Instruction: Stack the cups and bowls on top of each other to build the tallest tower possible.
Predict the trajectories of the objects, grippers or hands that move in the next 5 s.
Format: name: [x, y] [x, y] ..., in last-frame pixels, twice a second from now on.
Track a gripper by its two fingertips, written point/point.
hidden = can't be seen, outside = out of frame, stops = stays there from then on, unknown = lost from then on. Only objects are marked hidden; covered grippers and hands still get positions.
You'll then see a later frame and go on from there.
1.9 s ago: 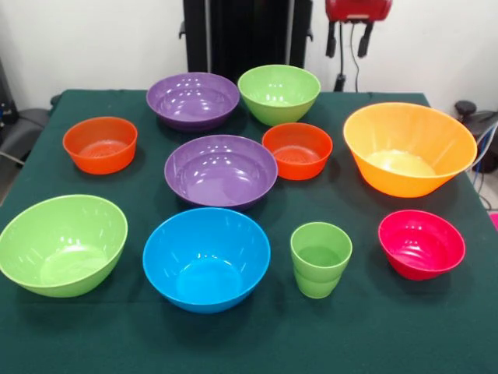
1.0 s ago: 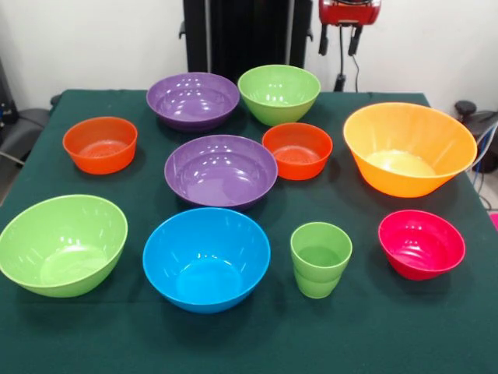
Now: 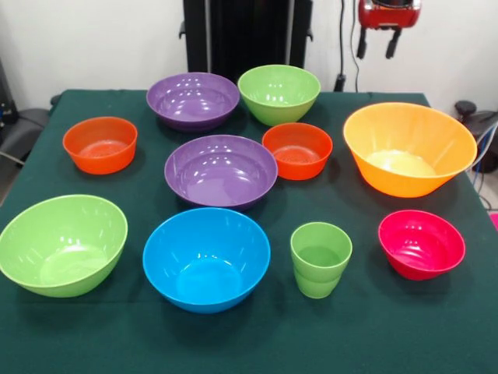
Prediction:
large orange bowl: [409, 148] [409, 148] [409, 148] [409, 148] [409, 148] [409, 148] [409, 148] [412, 146] [419, 138] [427, 128] [430, 124]
gripper: [388, 58]/[367, 58] [403, 69]/[382, 69] [421, 86]/[399, 86] [436, 87]/[414, 87] [449, 79]/[426, 80] [463, 57]/[441, 57] [455, 61]/[432, 61] [442, 113]/[417, 112] [444, 135]/[421, 135] [463, 141]/[439, 141] [466, 138]/[442, 138]

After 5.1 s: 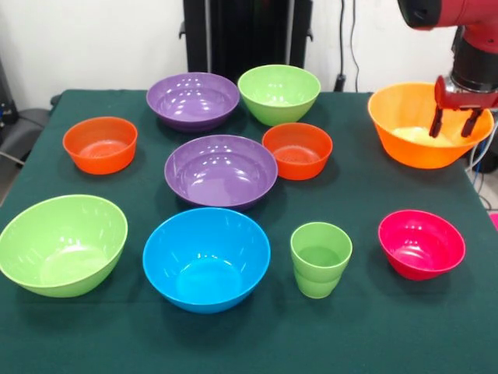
gripper: [465, 137]/[442, 138] [434, 136]/[408, 135] [332, 140]/[305, 136] [288, 154]/[263, 151] [327, 129]/[301, 128] [348, 107]/[323, 107] [376, 93]/[350, 94] [443, 66]/[417, 68] [489, 44]/[462, 46] outside/[473, 43] [490, 56]/[463, 57]

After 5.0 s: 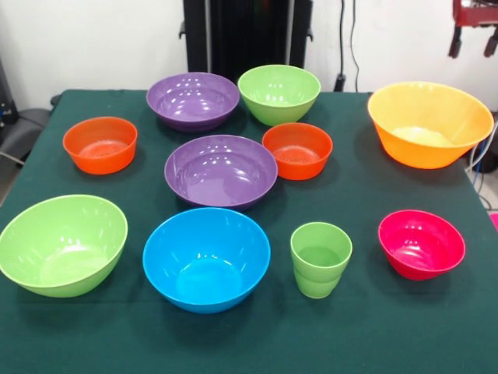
gripper: [486, 58]/[459, 59] [478, 64]/[452, 65] [495, 54]/[469, 55] outside/[474, 52] [474, 76]/[450, 75] [461, 90]/[438, 89] [468, 86]/[445, 86] [477, 81]/[454, 80] [483, 80]/[459, 80] [488, 87]/[463, 87] [488, 99]/[463, 99]

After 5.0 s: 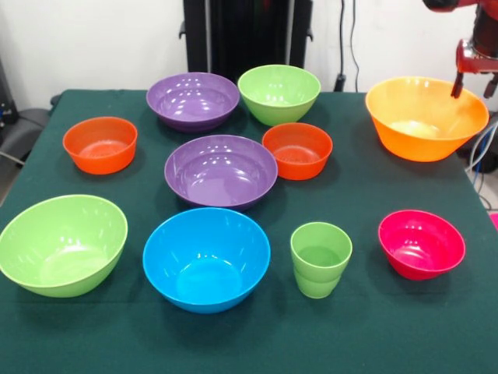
large orange bowl: [426, 118] [426, 118] [426, 118] [426, 118] [426, 117] [429, 115] [426, 112] [409, 110] [404, 111] [407, 110] [430, 100]
gripper: [488, 98]/[464, 97] [484, 105]/[460, 104] [484, 104]/[460, 104] [484, 104]/[461, 104] [487, 108]/[463, 107] [484, 116]/[460, 115] [477, 124]/[458, 124] [459, 127]/[454, 127] [453, 131]/[450, 131] [452, 129]/[451, 129] [495, 90]/[495, 90]

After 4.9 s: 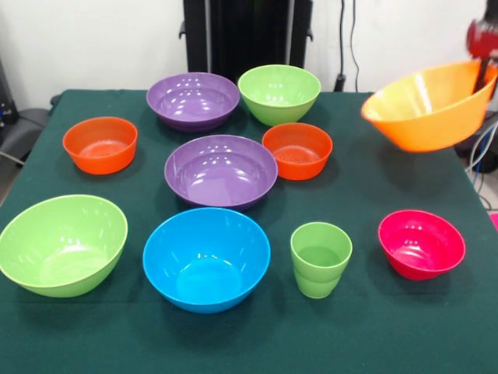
large orange bowl: [431, 107] [424, 72] [399, 78] [402, 88] [412, 96] [433, 104] [476, 103] [491, 83] hidden hidden hidden
gripper: [488, 99]/[488, 99] [490, 62]/[490, 62] [452, 77]/[452, 77] [454, 85]/[454, 85] [470, 94]/[470, 94] [491, 101]/[491, 101] outside outside outside outside outside

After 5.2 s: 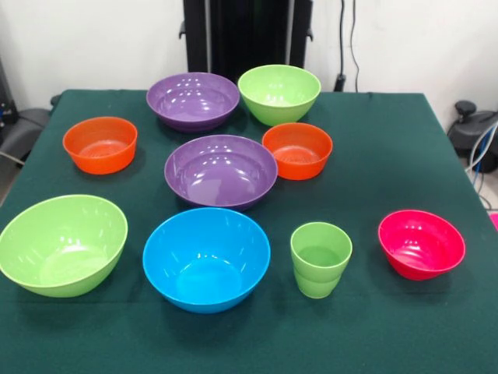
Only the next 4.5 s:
large orange bowl: hidden hidden [496, 11] [486, 18] [472, 17] [468, 14] [478, 8] [488, 10] [494, 25] [494, 47]

